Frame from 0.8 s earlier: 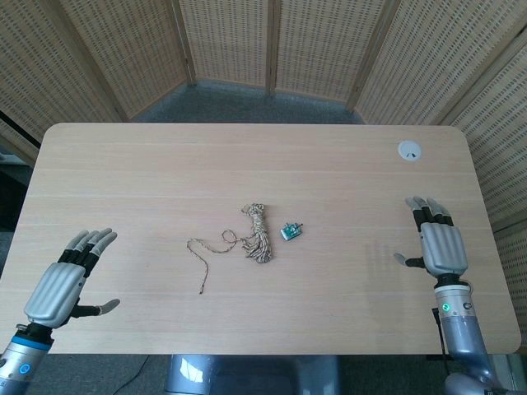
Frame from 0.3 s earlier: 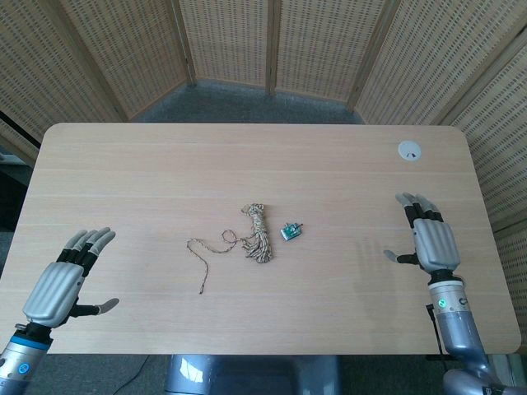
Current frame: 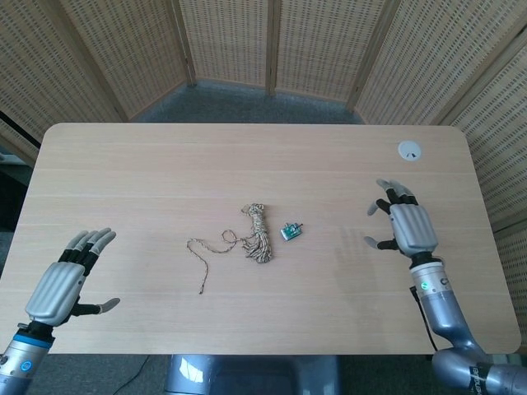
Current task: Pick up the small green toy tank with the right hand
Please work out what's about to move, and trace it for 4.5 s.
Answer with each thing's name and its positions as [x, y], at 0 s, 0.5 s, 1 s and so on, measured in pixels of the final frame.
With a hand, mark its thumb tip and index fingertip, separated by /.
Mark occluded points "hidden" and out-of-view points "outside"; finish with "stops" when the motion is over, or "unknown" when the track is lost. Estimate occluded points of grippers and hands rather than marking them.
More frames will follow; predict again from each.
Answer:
small green toy tank: [291, 231] [291, 231] [291, 231] [291, 231] [291, 231] [291, 232] [290, 233] [293, 232] [301, 217] [304, 194]
right robot hand: [366, 239]/[369, 213] [329, 236]/[327, 208] [309, 240]/[303, 212] [301, 242]/[295, 215] [295, 244]/[290, 218] [296, 245]/[294, 224] [293, 243]/[290, 226] [292, 240]/[293, 226] [296, 227]/[302, 212] [296, 204]/[306, 188]

